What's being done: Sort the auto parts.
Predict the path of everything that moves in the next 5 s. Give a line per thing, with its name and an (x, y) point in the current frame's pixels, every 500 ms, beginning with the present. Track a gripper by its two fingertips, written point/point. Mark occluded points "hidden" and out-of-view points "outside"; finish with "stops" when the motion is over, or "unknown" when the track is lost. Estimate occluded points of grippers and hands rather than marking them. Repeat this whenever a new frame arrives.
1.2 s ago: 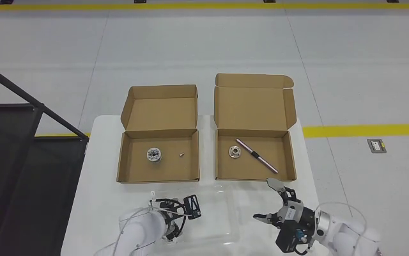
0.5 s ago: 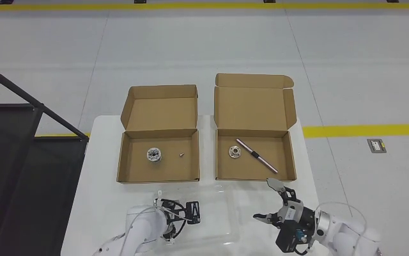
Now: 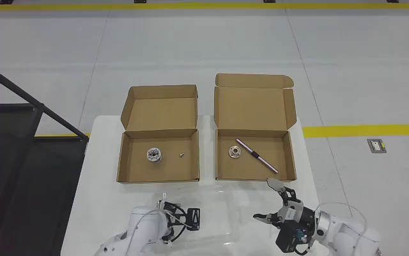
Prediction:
robot's left gripper: (176, 201)/(173, 241) (177, 203)/(170, 243) (176, 199)/(171, 239) (177, 202)/(169, 241) (175, 199)/(169, 238) (175, 191)/(175, 230) (173, 197)/(167, 236) (169, 193)/(167, 231) (169, 191)/(170, 229) (166, 197)/(171, 235) (167, 204)/(172, 228)

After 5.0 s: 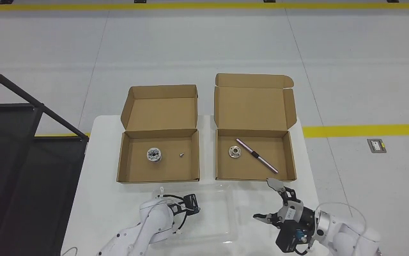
small metal screw: hidden hidden hidden hidden hidden hidden hidden (179, 190) (174, 187) (174, 170) hidden
robot's left gripper: (167, 204)/(172, 228) (167, 207)/(170, 226) (167, 211)/(168, 221) (166, 210)/(168, 223) (164, 208)/(167, 224) (165, 214)/(166, 216) (175, 211)/(175, 212) (183, 194)/(183, 195) (173, 185)/(173, 186) (173, 163)/(173, 163) (179, 157)/(180, 158)

